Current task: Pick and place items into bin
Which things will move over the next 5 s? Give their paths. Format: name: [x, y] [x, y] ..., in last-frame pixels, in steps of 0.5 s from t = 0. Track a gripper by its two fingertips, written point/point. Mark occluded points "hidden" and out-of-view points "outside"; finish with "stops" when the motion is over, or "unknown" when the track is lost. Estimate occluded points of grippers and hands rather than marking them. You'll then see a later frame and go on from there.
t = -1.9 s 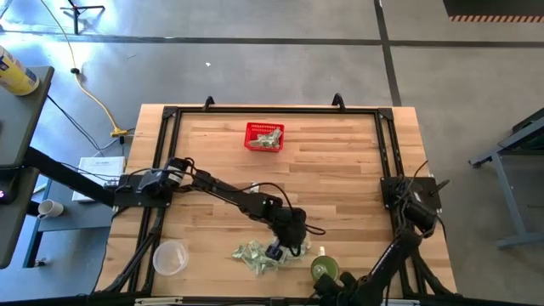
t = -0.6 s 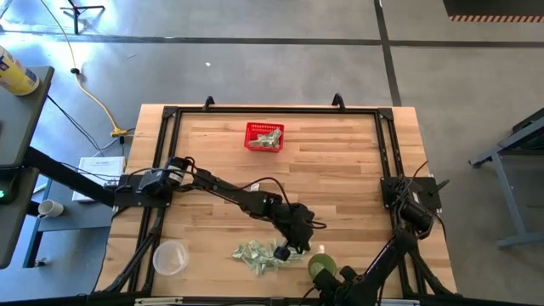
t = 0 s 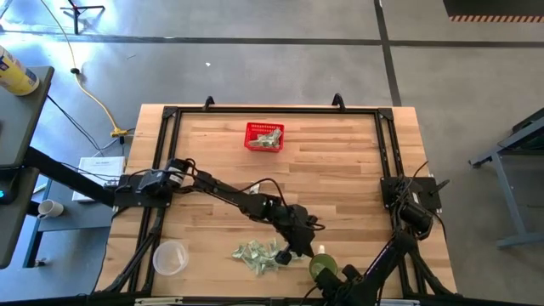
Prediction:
green mug: [323, 267] [324, 264] [324, 261] [325, 258] [324, 258] [323, 258] [322, 258] [320, 257] stops
robot's left gripper: [313, 258]/[312, 260] [313, 258]/[312, 260] [315, 253]/[314, 255] [318, 243]/[317, 245] [313, 239]/[313, 241] [313, 240]/[312, 242] [313, 241]/[312, 243] [310, 238]/[309, 240] stops
robot's right gripper: [327, 287]/[327, 287] [327, 281]/[327, 281] [336, 269]/[336, 269] [343, 261]/[343, 261] [348, 283]/[348, 283] [330, 274]/[330, 274] [334, 265]/[334, 265] [342, 271]/[342, 271] [316, 281]/[316, 281] [316, 272]/[316, 271] [327, 274]/[328, 273]

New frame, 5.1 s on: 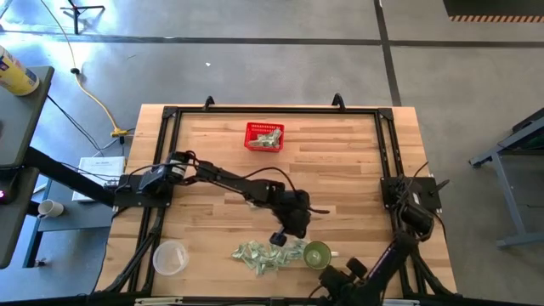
pale green wrapped candy: [302, 243] [302, 243] hidden hidden hidden [303, 241] [302, 241] [302, 241] hidden [281, 155] [276, 142]
robot's left gripper: [301, 237]/[300, 238] [294, 258]/[293, 259] [306, 252]/[305, 254] [307, 252]/[307, 253] [303, 239]/[302, 240] [304, 230]/[299, 242] [303, 232]/[300, 239] [299, 231]/[297, 237] [295, 231]/[295, 231] [276, 175]/[276, 175] [262, 131]/[263, 134]
robot's right gripper: [333, 278]/[333, 278] [342, 282]/[346, 278] [350, 277]/[354, 272] [358, 276]/[362, 271] [359, 276]/[363, 272] [358, 277]/[362, 273] [358, 277]/[361, 272] [358, 277]/[362, 272] [358, 276]/[362, 271] [361, 272]/[365, 267] [374, 276]/[378, 272]

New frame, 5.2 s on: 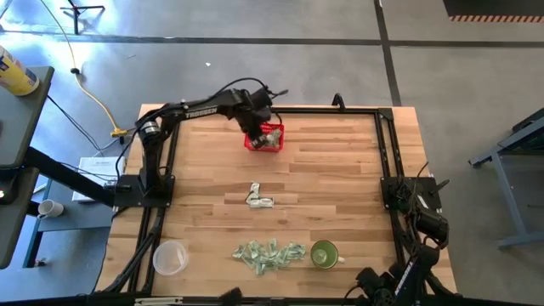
pale green wrapped candy: [297, 248] [297, 248] [297, 248] [297, 248] [297, 248] hidden hidden [272, 134] stops
robot's left gripper: [257, 136]/[258, 138] [268, 203]/[266, 208] [293, 230]/[290, 244] [298, 244]/[296, 255] [297, 244]/[296, 250] [296, 245]/[296, 245] [282, 181]/[282, 182] [259, 126]/[261, 130] [268, 183]/[267, 194] [290, 251]/[286, 262] [301, 252]/[299, 264]
robot's right gripper: [380, 280]/[384, 276] [385, 283]/[389, 279] [391, 286]/[395, 282] [390, 286]/[394, 281] [391, 286]/[395, 282] [391, 286]/[395, 281] [392, 284]/[396, 280] [392, 284]/[396, 280] [389, 283]/[393, 278] stops

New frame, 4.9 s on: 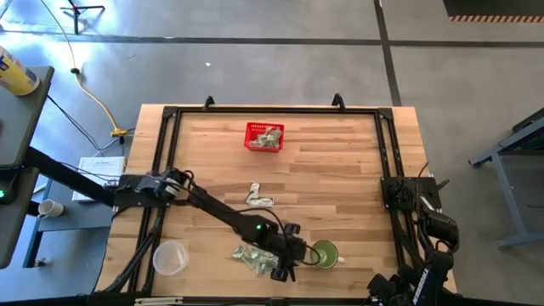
pale green wrapped candy: [239, 252] [239, 252] [239, 252] [239, 252] [239, 252] [239, 252] hidden hidden [256, 186] [266, 152] [268, 139]
robot's left gripper: [301, 254]/[298, 266] [298, 250]/[296, 261] [294, 244]/[293, 246] [275, 156]/[275, 157] [262, 129]/[263, 131] [242, 217]/[239, 227] [237, 241]/[241, 253] [241, 245]/[244, 249] [255, 179]/[255, 179] [261, 138]/[263, 139] [262, 170]/[264, 179]
robot's right gripper: [388, 281]/[392, 277] [389, 280]/[393, 276] [389, 280]/[393, 276] [390, 279]/[393, 275] [383, 278]/[387, 274] [377, 285]/[380, 280] [379, 286]/[383, 281] [380, 285]/[383, 280] [382, 284]/[386, 279] [379, 284]/[383, 279] [374, 283]/[377, 278]

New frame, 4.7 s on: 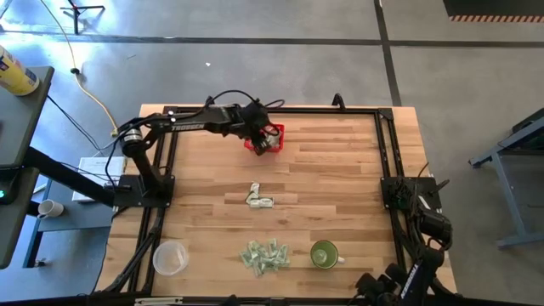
pale green wrapped candy: [246, 258] [246, 258] hidden hidden hidden [255, 218] [255, 218] [255, 218] hidden hidden hidden
pale green wrapped candy: [253, 249] [253, 249] hidden hidden hidden hidden hidden [266, 137] stops
robot's left gripper: [261, 132]/[265, 138] [250, 208]/[250, 219] [253, 251]/[249, 262] [245, 251]/[239, 263] [238, 229]/[237, 230] [260, 147]/[260, 148] [257, 141]/[259, 150] [265, 224]/[262, 236] [275, 244]/[272, 256] [274, 243]/[271, 253] [275, 239]/[275, 240]
robot's right gripper: [376, 283]/[380, 278] [373, 282]/[376, 277] [378, 290]/[380, 284] [376, 293]/[379, 288] [378, 288]/[381, 283] [379, 287]/[382, 282] [376, 292]/[380, 286] [379, 291]/[382, 286] [380, 292]/[383, 286] [379, 292]/[382, 286] [377, 297]/[379, 291]

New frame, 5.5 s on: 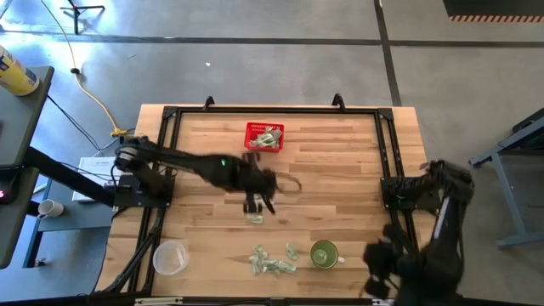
pale green wrapped candy: [265, 202] [265, 202] [265, 202] hidden hidden [264, 196] [264, 136] stops
robot's left gripper: [263, 182]/[263, 182] [262, 132]/[262, 133] [247, 130]/[251, 139] [231, 151]/[235, 159] [229, 180]/[231, 186] [229, 183]/[230, 187] [227, 172]/[228, 174] [241, 180]/[243, 182] [246, 178]/[251, 181] [251, 185]/[261, 191] [252, 182]/[256, 185]
robot's right gripper: [364, 259]/[367, 252] [328, 208]/[330, 202] [287, 199]/[287, 192] [271, 208]/[269, 193] [267, 210]/[266, 198] [271, 195]/[270, 190] [269, 140]/[269, 139] [269, 131]/[272, 125] [287, 155]/[294, 141] [314, 164]/[323, 152] [329, 170]/[340, 160]

